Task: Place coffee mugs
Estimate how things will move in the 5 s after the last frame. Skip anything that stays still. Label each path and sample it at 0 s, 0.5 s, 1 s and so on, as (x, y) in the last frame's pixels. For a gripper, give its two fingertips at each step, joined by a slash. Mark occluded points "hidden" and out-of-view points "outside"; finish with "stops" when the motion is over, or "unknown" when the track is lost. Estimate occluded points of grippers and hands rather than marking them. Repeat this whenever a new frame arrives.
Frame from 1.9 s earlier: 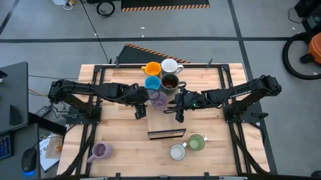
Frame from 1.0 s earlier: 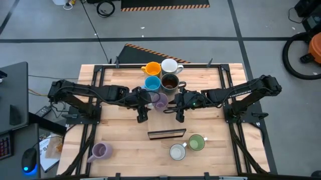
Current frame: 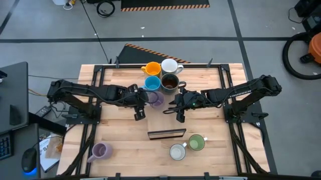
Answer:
robot's left gripper: (146, 101)/(146, 104) (143, 100)/(143, 102) (143, 99)/(143, 102) (142, 98)/(143, 103) (138, 99)/(139, 105) (141, 104)/(142, 110) (143, 98)/(144, 104) (134, 93)/(135, 99) (129, 91)/(130, 97) stops
robot's right gripper: (168, 108)/(169, 104) (168, 108)/(169, 104) (168, 108)/(169, 104) (168, 109)/(169, 105) (174, 107)/(174, 103) (188, 121)/(187, 117) (195, 136)/(194, 131) (198, 149)/(198, 145) (200, 154)/(198, 148) (199, 153)/(198, 149) (201, 152)/(201, 151)

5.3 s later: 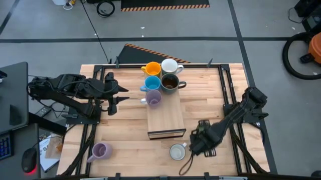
robot's right gripper: (205, 140)/(205, 139) (203, 120)/(203, 120) (192, 107)/(192, 106) (178, 109)/(178, 108) (173, 109)/(173, 108) (172, 109)/(173, 108) (173, 109)/(173, 108) (172, 110)/(172, 109) (174, 110)/(174, 107) (174, 109)/(175, 105) (173, 110)/(174, 104)

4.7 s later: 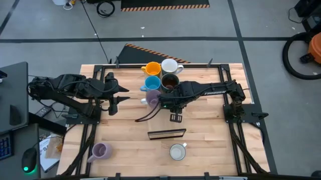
robot's right gripper: (174, 109)/(174, 105) (174, 110)/(175, 104) (177, 111)/(179, 104) (179, 129)/(179, 122) (176, 153)/(175, 146) (180, 163)/(178, 157) (182, 165)/(180, 160) (181, 161)/(180, 160) (188, 160)/(188, 159) (197, 141)/(197, 140) (192, 126)/(192, 126)

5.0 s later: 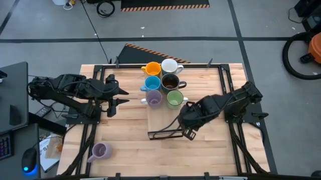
robot's left gripper: (129, 94)/(130, 100) (129, 94)/(130, 100) (129, 94)/(130, 100) (129, 94)/(130, 100) (129, 94)/(130, 100) (129, 94)/(130, 100) (124, 116)/(123, 121) (117, 132)/(118, 137) (116, 146)/(119, 150) (112, 151)/(116, 154) (101, 154)/(106, 157)
robot's right gripper: (192, 126)/(192, 126) (186, 122)/(186, 121) (177, 122)/(177, 121) (176, 125)/(176, 124) (175, 125)/(176, 123) (174, 124)/(176, 120) (173, 116)/(174, 112) (177, 108)/(177, 104) (184, 103)/(183, 98) (192, 102)/(190, 97) (192, 107)/(190, 102)

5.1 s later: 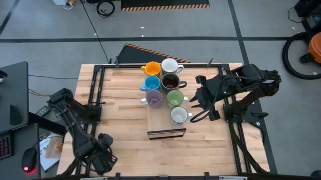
large lilac mug: hidden hidden hidden (101, 152) (101, 152) (101, 152) (101, 152) (112, 145) (129, 133) (146, 122) (151, 120)
robot's left gripper: (101, 154)/(105, 158) (103, 151)/(106, 154) (104, 155)/(107, 158) (99, 156)/(102, 159) (101, 154)/(104, 157) (103, 154)/(107, 157) (105, 152)/(107, 154) (115, 155)/(116, 156) (130, 133)/(130, 135) (146, 120)/(146, 121) (155, 123)/(155, 124)

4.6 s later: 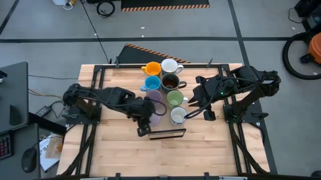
large lilac mug: (149, 120) (152, 120) (154, 121) stops
robot's left gripper: (149, 121)/(149, 122) (156, 123)/(157, 124) (155, 125)/(156, 126) (157, 121)/(158, 125) (158, 121)/(161, 127) (157, 120)/(160, 126) (157, 105)/(159, 111) (154, 102)/(155, 105) (139, 98)/(139, 98) (127, 95)/(127, 95) (118, 99)/(118, 99)
robot's right gripper: (189, 106)/(189, 103) (189, 106)/(189, 103) (189, 106)/(189, 103) (189, 106)/(189, 104) (189, 107)/(189, 105) (192, 105)/(191, 103) (197, 100)/(196, 98) (204, 99)/(204, 99) (213, 91)/(213, 91) (221, 84)/(221, 84) (213, 86)/(213, 86)

